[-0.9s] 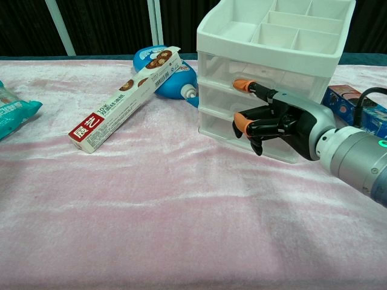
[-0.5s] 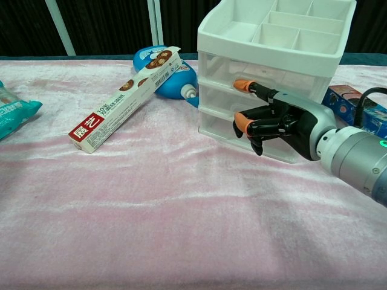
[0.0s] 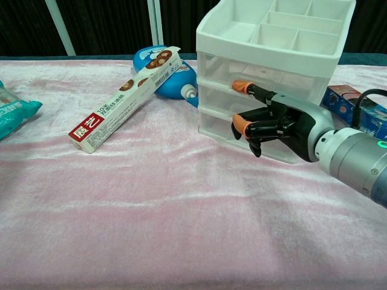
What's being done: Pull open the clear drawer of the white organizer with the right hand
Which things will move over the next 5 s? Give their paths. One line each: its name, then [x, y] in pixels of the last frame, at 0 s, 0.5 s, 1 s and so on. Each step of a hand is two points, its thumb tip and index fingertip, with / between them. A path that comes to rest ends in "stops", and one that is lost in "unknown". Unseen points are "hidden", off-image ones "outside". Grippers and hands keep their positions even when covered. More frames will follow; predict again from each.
clear plastic drawer: [267, 69] [264, 72] [259, 77] [252, 84] [246, 91] [242, 97] [242, 102] [244, 104] [248, 105] stops
right robot hand: [234, 116]/[232, 85] [230, 120]/[227, 88] [224, 129]/[220, 94] [217, 141]/[212, 103] [211, 152]/[205, 110] [209, 164]/[201, 118] [214, 178]/[204, 134] [235, 190]/[223, 147] [326, 174]/[307, 137] outside outside

